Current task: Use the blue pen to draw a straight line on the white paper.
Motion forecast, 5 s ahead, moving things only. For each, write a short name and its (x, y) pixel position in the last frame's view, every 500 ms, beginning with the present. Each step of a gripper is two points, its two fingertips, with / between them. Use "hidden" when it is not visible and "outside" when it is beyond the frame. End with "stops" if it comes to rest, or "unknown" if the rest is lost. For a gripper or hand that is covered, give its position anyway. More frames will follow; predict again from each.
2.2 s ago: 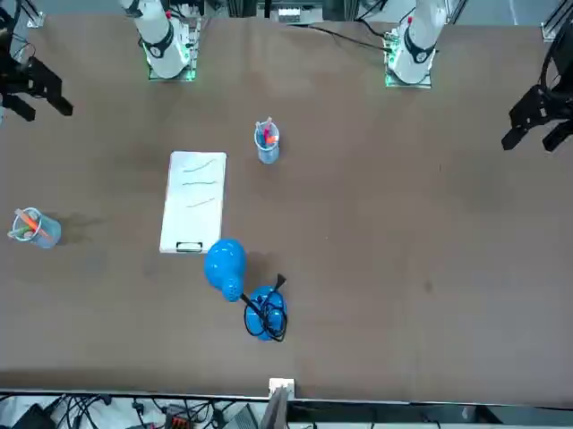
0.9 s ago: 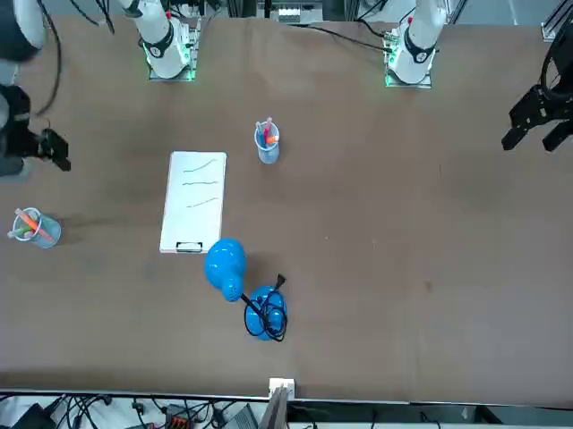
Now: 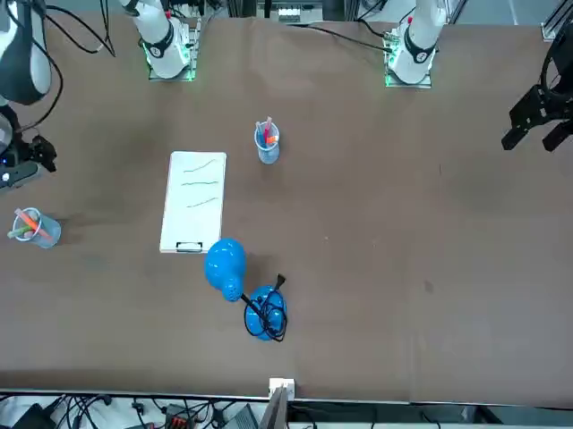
blue pen: (39, 234) (39, 234) (39, 234) (39, 234) (39, 234) (39, 234) (39, 234) (39, 234) (39, 230) (23, 221) (74, 214)
left gripper: (53, 170)/(18, 181) (46, 191)/(11, 203) (47, 212)/(16, 223) (48, 212)/(18, 224) (48, 212)/(20, 224) (47, 214)/(22, 226) (45, 218)/(26, 228) (38, 223)/(30, 229) (35, 224)/(30, 229) (23, 218)/(19, 223) (75, 212)/(71, 216)

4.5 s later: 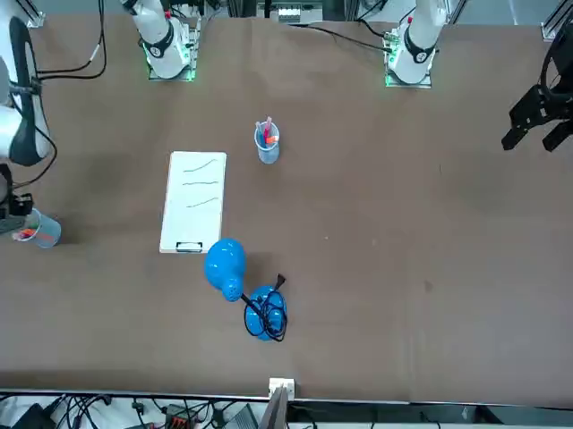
blue pen: (23, 221) (74, 214) (124, 207) (162, 202) hidden hidden hidden hidden hidden hidden hidden
left gripper: (23, 218)/(19, 223) (75, 212)/(71, 216) (127, 205)/(123, 210) (173, 200)/(169, 204) (201, 197)/(198, 202) (199, 204)/(195, 208) (190, 212)/(186, 216) (191, 213)/(188, 217) (197, 211)/(193, 215) (207, 205)/(204, 210) (213, 200)/(210, 205)

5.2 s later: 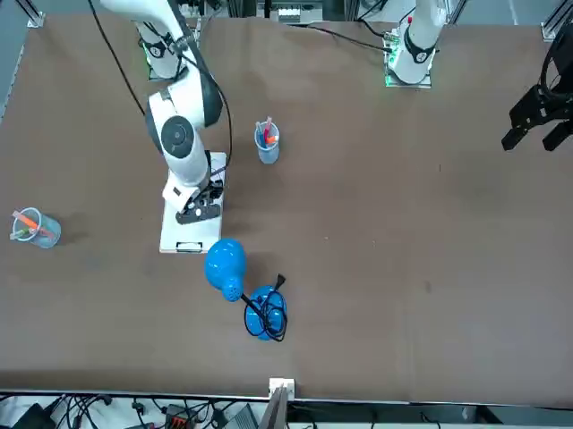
blue pen: hidden hidden (119, 198) (101, 199) (65, 201) (30, 204) (17, 207) (13, 211) (17, 212) (21, 214) (27, 219)
left gripper: (214, 198)/(210, 202) (193, 186)/(190, 190) (149, 194)/(145, 198) (107, 198)/(103, 203) (68, 199)/(65, 204) (29, 201)/(27, 205) (15, 203)/(12, 207) (9, 206)/(6, 210) (12, 206)/(9, 210) (15, 208)/(13, 212) (16, 210)/(13, 214)

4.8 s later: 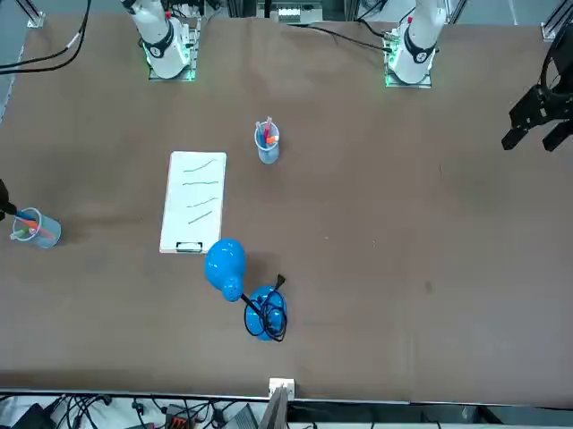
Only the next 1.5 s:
blue pen: (23, 216) (30, 222) (36, 229) (41, 233)

